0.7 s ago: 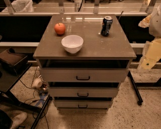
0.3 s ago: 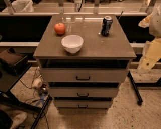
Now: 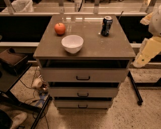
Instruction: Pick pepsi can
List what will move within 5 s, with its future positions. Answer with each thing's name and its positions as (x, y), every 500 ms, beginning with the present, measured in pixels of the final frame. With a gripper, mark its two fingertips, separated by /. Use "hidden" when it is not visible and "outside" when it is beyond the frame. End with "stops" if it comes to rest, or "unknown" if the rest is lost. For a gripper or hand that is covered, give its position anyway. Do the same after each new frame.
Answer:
blue pepsi can: (107, 26) (107, 26) (107, 26) (107, 26) (107, 26) (107, 26) (107, 26) (107, 26) (106, 26) (105, 24) (100, 18)
robot gripper: (137, 66)/(134, 63) (131, 51)/(129, 48) (124, 40)/(125, 37) (121, 32)/(122, 29) (119, 29)/(120, 26) (114, 27)/(116, 24) (105, 23)/(107, 20) (100, 24)/(104, 20) (100, 24)/(103, 21) (99, 22)/(101, 19) (95, 15)/(97, 12)

